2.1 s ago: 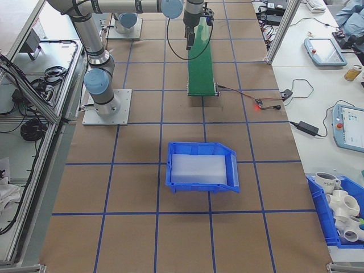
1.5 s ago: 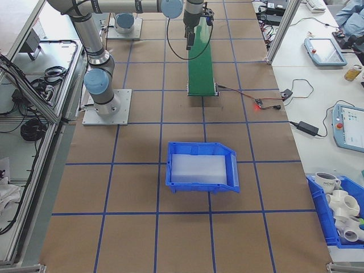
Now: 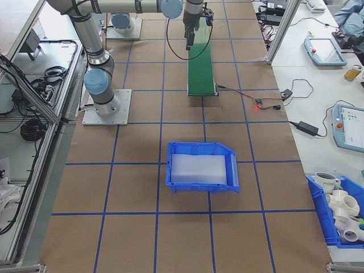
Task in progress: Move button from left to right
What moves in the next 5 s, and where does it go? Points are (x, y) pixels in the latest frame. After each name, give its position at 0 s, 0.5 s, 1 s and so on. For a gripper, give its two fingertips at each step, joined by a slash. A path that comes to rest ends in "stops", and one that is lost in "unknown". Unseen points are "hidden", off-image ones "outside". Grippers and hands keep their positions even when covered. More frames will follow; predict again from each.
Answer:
robot gripper: (188, 50)/(190, 46) (196, 55)/(196, 51) (201, 63)/(201, 59) (206, 73)/(205, 69) (207, 75)/(206, 71) (207, 75)/(206, 71) (207, 75)/(206, 71) (207, 75)/(206, 71) (206, 75)/(206, 71) (205, 73)/(204, 69) (203, 75)/(203, 71)

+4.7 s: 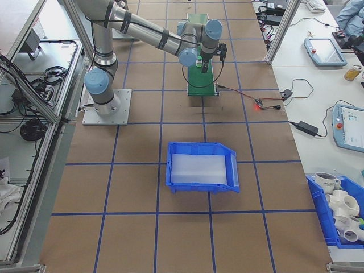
green push button: (199, 61) (200, 69) (200, 76) (207, 85) (215, 95) (209, 127) (205, 150) (204, 158) (204, 165) stops
robot gripper: (204, 73)/(204, 69) (202, 76)/(202, 73) (201, 79)/(201, 77) (207, 88)/(207, 85) (216, 98)/(215, 95) (211, 130)/(209, 126) (208, 153)/(203, 149) (211, 159)/(200, 153) (214, 165)/(197, 158) (211, 144)/(197, 137) (204, 105)/(197, 99)

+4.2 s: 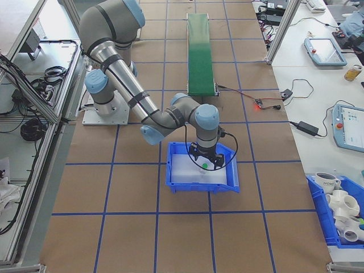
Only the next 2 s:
robot gripper: (215, 167)/(196, 160) (208, 129)/(197, 122) (202, 91)/(197, 85) (198, 67)/(197, 62) (197, 56)/(196, 51)

